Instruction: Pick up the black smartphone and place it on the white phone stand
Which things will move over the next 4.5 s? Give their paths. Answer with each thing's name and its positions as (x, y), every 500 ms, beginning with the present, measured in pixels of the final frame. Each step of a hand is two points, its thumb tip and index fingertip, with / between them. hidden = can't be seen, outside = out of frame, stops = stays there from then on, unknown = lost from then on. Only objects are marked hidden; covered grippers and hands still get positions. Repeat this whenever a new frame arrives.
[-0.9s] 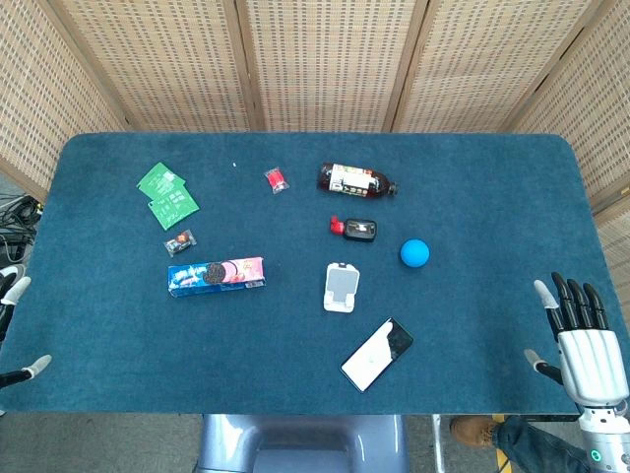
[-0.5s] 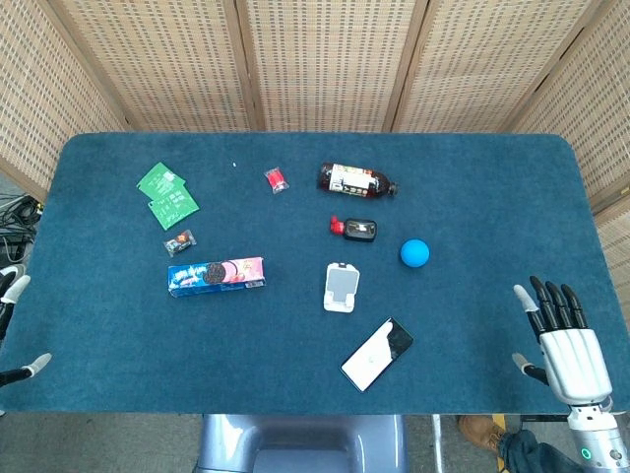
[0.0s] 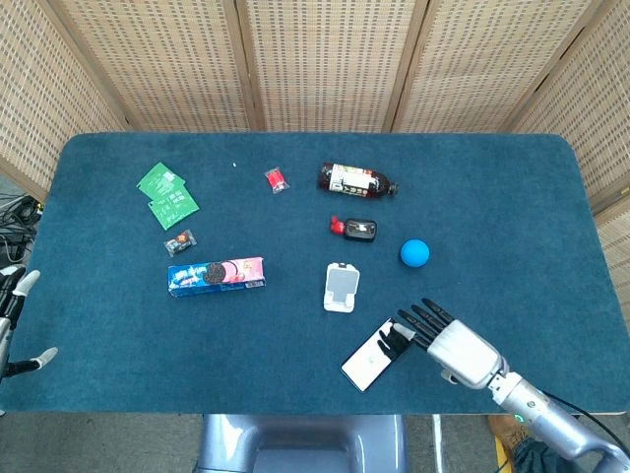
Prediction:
black smartphone: (377, 355) (377, 355) (380, 359) (386, 348) (378, 292) (356, 273) (350, 277) (349, 279) (348, 276) (344, 277)
left robot hand: (56, 350)/(38, 272) (60, 346)/(45, 270) (61, 345)/(47, 269) (61, 344)/(47, 268) (61, 342)/(47, 266) stops
right robot hand: (443, 374)/(395, 326) (404, 381)/(353, 347) (394, 380)/(348, 350) (392, 368)/(350, 342) (385, 310)/(342, 302) (371, 284)/(329, 275) (369, 282)/(330, 267) (368, 284)/(328, 270) (370, 284)/(318, 287) (378, 284)/(316, 289)

